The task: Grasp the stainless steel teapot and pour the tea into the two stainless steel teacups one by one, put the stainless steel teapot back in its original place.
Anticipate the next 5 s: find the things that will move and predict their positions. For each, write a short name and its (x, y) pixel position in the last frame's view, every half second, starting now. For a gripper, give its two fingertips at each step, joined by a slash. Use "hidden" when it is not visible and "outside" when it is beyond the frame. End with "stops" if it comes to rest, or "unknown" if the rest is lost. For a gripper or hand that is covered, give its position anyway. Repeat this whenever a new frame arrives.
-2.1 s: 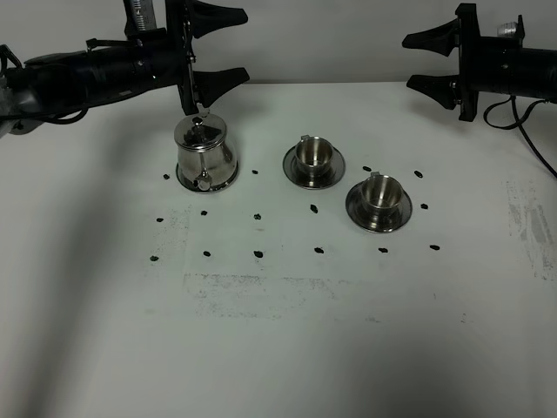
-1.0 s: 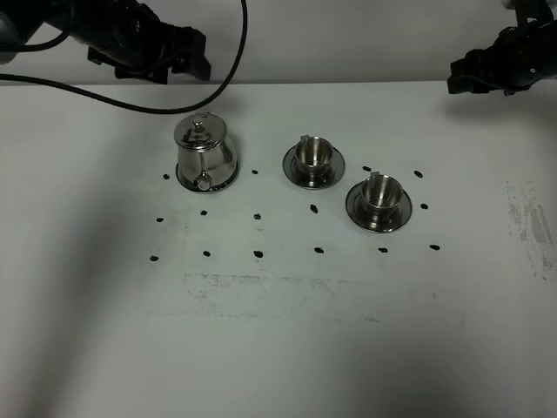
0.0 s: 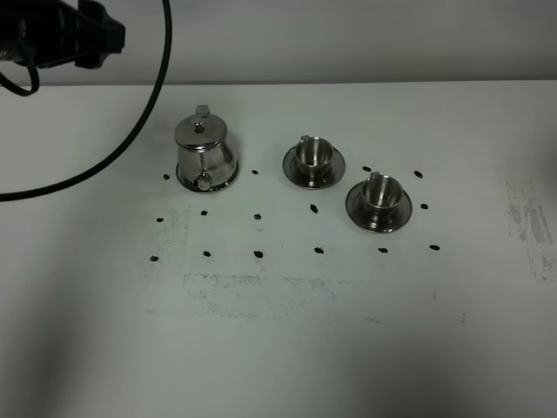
left gripper: (122, 40)/(117, 30) (115, 46)/(113, 26) (119, 57)/(117, 38) (120, 59)/(118, 39) (117, 58)/(116, 35) (115, 56)/(116, 33) (163, 56)/(161, 43) (212, 70)/(207, 62) (244, 98)/(237, 91) (229, 102)/(221, 93) (214, 105)/(206, 95)

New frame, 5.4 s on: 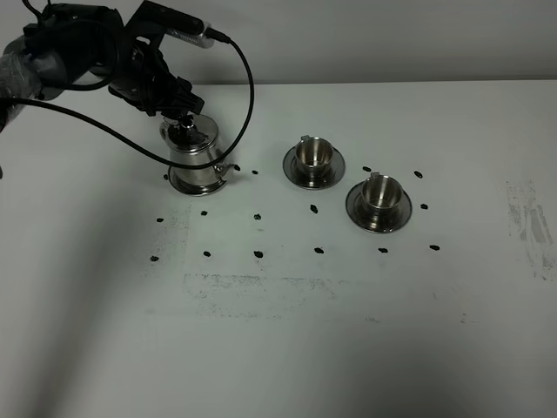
left gripper: (202, 107)/(193, 96) (184, 93)/(176, 84) (161, 89)/(154, 80) (173, 90)/(167, 84) (169, 101)/(164, 102) (157, 132)/(158, 124) (149, 163)/(156, 144) (121, 162)/(127, 146) (129, 168)/(129, 142) (156, 168)/(162, 141) (176, 172)/(183, 145)

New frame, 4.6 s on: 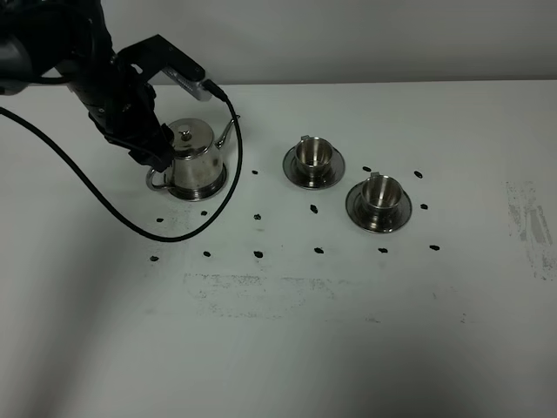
stainless steel teapot: (191, 159) (191, 159) (191, 159) (191, 159) (191, 159) (195, 157) (199, 154) (201, 151) (209, 132) (267, 126) (306, 125)
left gripper: (164, 167)/(172, 141) (179, 174)/(186, 147) (181, 177)/(187, 151) (182, 179)/(187, 154) (186, 178)/(185, 157) (188, 178)/(183, 160) (188, 179)/(181, 164) (188, 178)/(181, 162) (191, 162)/(187, 145) (236, 156)/(241, 140) (263, 155)/(276, 138)

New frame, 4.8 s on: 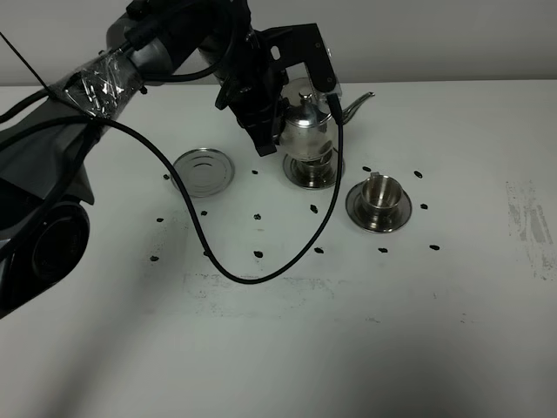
stainless steel teapot: (306, 122) (305, 131) (308, 136) (307, 136) (308, 142) (305, 139) (306, 138) (300, 133) (299, 131) (302, 133) (307, 134)
left gripper: (267, 152)/(278, 137) (254, 159)/(272, 139) (257, 163)/(275, 140) (256, 162)/(273, 140) (254, 168)/(272, 144) (250, 165)/(269, 141) (251, 164)/(270, 140) (246, 159)/(265, 135) (245, 157)/(265, 133) (247, 161)/(267, 135) (250, 162)/(271, 136)

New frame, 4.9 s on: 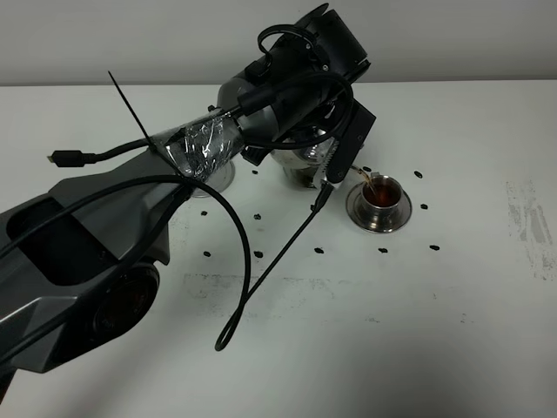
stainless steel teapot: (306, 135) (307, 132) (311, 137) (314, 142) (318, 152) (322, 173) (330, 200) (341, 235) (342, 249) (289, 176) (255, 137)
left gripper: (250, 163)/(271, 137) (253, 160)/(273, 133) (256, 166)/(276, 140) (259, 167)/(279, 144) (259, 177)/(281, 155) (255, 207)/(282, 183) (261, 241)/(289, 214) (279, 280)/(303, 251) (283, 294)/(306, 265) (230, 215)/(251, 191) (199, 172)/(219, 150)

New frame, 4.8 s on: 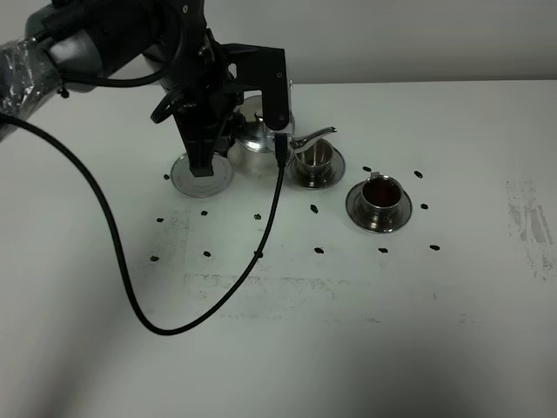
stainless steel teapot: (261, 138) (249, 136) (236, 134) (228, 127) (233, 116) (243, 109) (246, 103) (248, 99) (250, 96) (255, 97) (260, 99)
left gripper: (202, 174)/(223, 152) (195, 169)/(215, 147) (189, 163)/(206, 141) (184, 155)/(200, 133) (189, 148)/(205, 123) (200, 145)/(216, 118) (204, 140)/(219, 113) (201, 135)/(219, 108) (198, 131)/(218, 104) (203, 135)/(223, 104) (211, 139)/(230, 105)

